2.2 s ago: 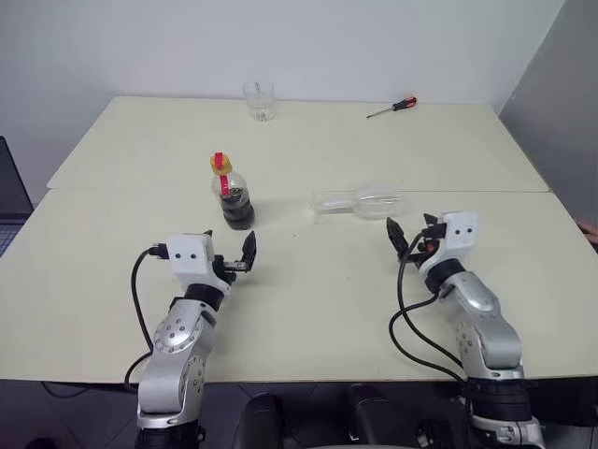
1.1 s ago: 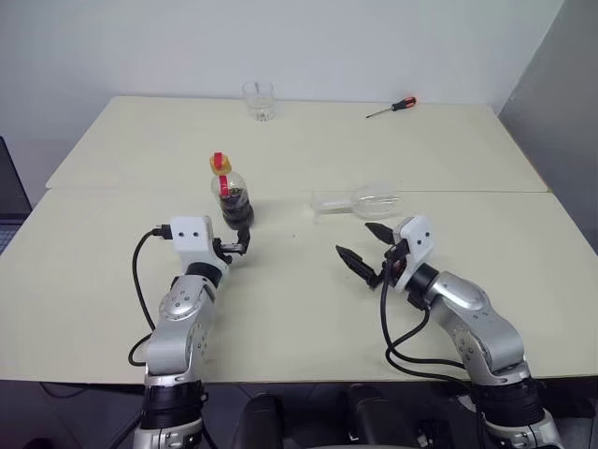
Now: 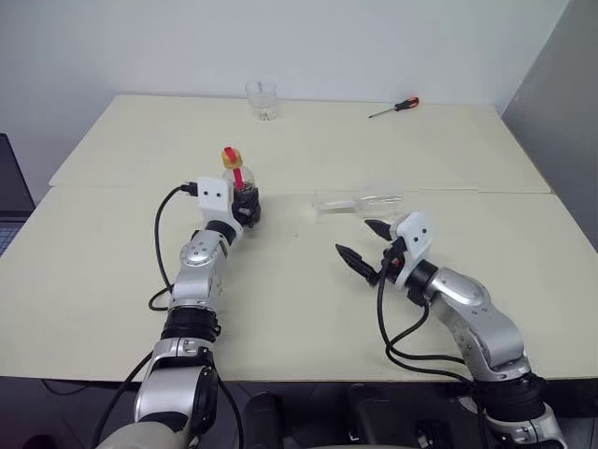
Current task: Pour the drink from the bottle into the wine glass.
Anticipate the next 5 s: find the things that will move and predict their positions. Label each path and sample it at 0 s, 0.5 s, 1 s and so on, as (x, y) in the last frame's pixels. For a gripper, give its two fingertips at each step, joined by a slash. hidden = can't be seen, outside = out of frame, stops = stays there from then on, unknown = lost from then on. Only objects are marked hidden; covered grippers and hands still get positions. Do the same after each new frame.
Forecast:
plastic bottle of dark drink: (242, 190) (283, 197) (316, 206) (319, 211) (319, 211) (319, 211) (316, 210) stops
yellow bottle cap with red tape: (231, 156) (280, 161) (319, 170) (325, 175) (324, 174) stops
left gripper: (226, 193)/(255, 192) (268, 197)/(295, 203) (302, 206)/(328, 215) (307, 210)/(333, 220) (306, 210)/(332, 219) (306, 210)/(331, 221) (303, 210)/(328, 220) stops
right gripper: (335, 244)/(364, 221) (326, 181)/(360, 158) (314, 173)/(346, 157) (312, 173)/(336, 163) (313, 174)/(327, 166) (315, 178)/(325, 166) (314, 171)/(328, 154) (313, 165)/(331, 142) (297, 157)/(329, 140) (292, 177)/(331, 166) (301, 174)/(332, 168)

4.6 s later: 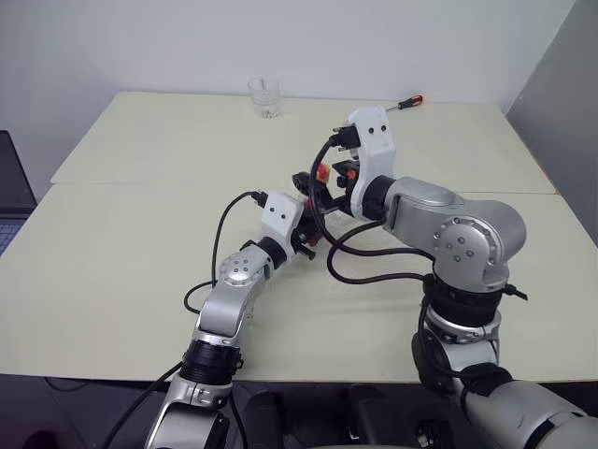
plastic bottle of dark drink: (314, 209) (315, 208) (313, 209) (309, 205) (306, 200) (308, 202) (311, 204) stops
yellow bottle cap with red tape: (320, 173) (321, 171) (319, 172) (315, 168) (313, 162) (315, 165) (318, 167) (321, 169) stops
right gripper: (292, 176)/(332, 166) (303, 174)/(332, 168) (304, 173)/(325, 167) (304, 169)/(316, 159) (304, 164)/(310, 151) (303, 166)/(314, 145) (296, 153)/(321, 130) (292, 149)/(328, 134) (294, 151)/(331, 142) (295, 150)/(331, 142) (306, 148)/(340, 137)

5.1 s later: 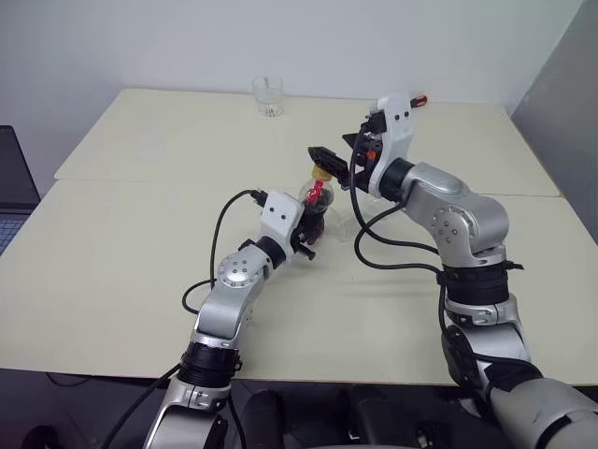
right gripper: (308, 148)/(342, 136) (299, 150)/(335, 140) (291, 152)/(327, 144) (296, 147)/(332, 145) (306, 159)/(340, 156) (314, 168)/(347, 163) (306, 164)/(339, 159) (290, 153)/(324, 147) (293, 148)/(326, 145) (307, 149)/(339, 148) (319, 157)/(349, 154)

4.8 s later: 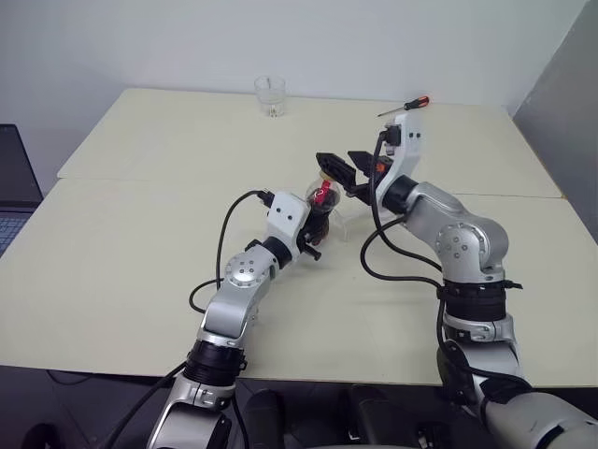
plastic bottle of dark drink: (320, 205) (317, 203) (314, 201) (312, 200) (312, 200) (311, 199) (311, 199) (311, 199) (311, 199) (296, 193) (255, 187)
yellow bottle cap with red tape: (331, 167) (328, 165) (324, 162) (322, 161) (322, 160) (321, 159) (320, 160) (320, 160) (320, 159) (381, 168) (434, 199)
left gripper: (305, 207)/(330, 217) (302, 205)/(327, 216) (299, 204)/(324, 214) (297, 203)/(322, 213) (297, 203)/(322, 213) (296, 201)/(321, 212) (295, 202)/(320, 213) (295, 203)/(320, 213) (295, 203)/(320, 213) (279, 199)/(307, 207) (238, 195)/(267, 199)
right gripper: (317, 154)/(348, 152) (321, 161)/(352, 157) (326, 167)/(355, 163) (321, 167)/(351, 163) (307, 163)/(337, 158) (301, 161)/(331, 157) (302, 157)/(327, 154) (306, 156)/(325, 152) (307, 155)/(326, 152) (370, 164)/(386, 161) (423, 194)/(438, 191)

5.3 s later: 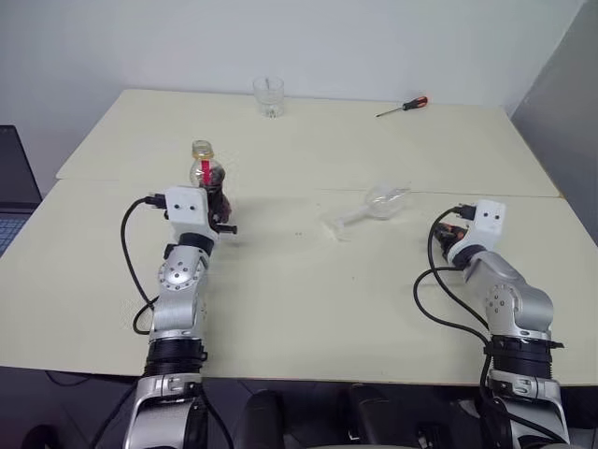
plastic bottle of dark drink: (209, 184) (186, 186) (183, 205) (183, 209) (180, 210) (175, 212) stops
clear wine glass: (369, 210) (369, 210) (369, 210) (369, 210) (367, 210) (363, 210) (362, 210) (363, 210) (361, 204) (360, 199) (344, 187)
left gripper: (194, 194)/(224, 194) (173, 196)/(204, 196) (165, 214)/(208, 213) (169, 232)/(213, 230) (211, 244)/(251, 249) (257, 233)/(291, 249) (258, 234)/(290, 253) (259, 234)/(290, 257) (261, 233)/(291, 257) stops
right gripper: (435, 228)/(448, 224) (431, 225)/(462, 230) (428, 216)/(464, 219) (418, 207)/(454, 210) (389, 206)/(421, 210) (361, 211)/(389, 218) (351, 204)/(376, 214) (339, 198)/(363, 211) (336, 201)/(354, 209) (332, 204)/(345, 207) (321, 205)/(332, 205)

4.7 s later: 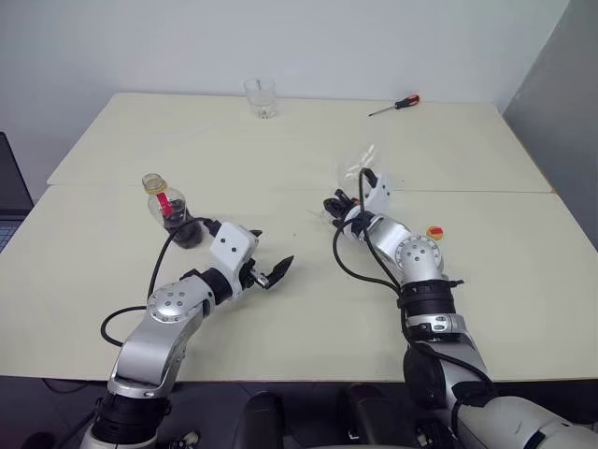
clear wine glass: (351, 186) (338, 187) (326, 188) stops
left gripper: (263, 231)/(294, 255) (262, 229)/(294, 254) (262, 228)/(294, 252) (263, 225)/(295, 249) (263, 224)/(295, 248) (263, 224)/(294, 247) (239, 233)/(276, 249) (182, 249)/(229, 250) (149, 245)/(198, 240) (159, 226)/(204, 225) (172, 219)/(216, 219)
right gripper: (324, 202)/(335, 203) (319, 207)/(330, 206) (314, 212)/(325, 209) (310, 219)/(324, 213) (306, 228)/(326, 216) (301, 237)/(329, 219) (329, 236)/(357, 214) (347, 218)/(369, 185) (331, 210)/(350, 169) (321, 212)/(339, 168) (318, 214)/(337, 171)

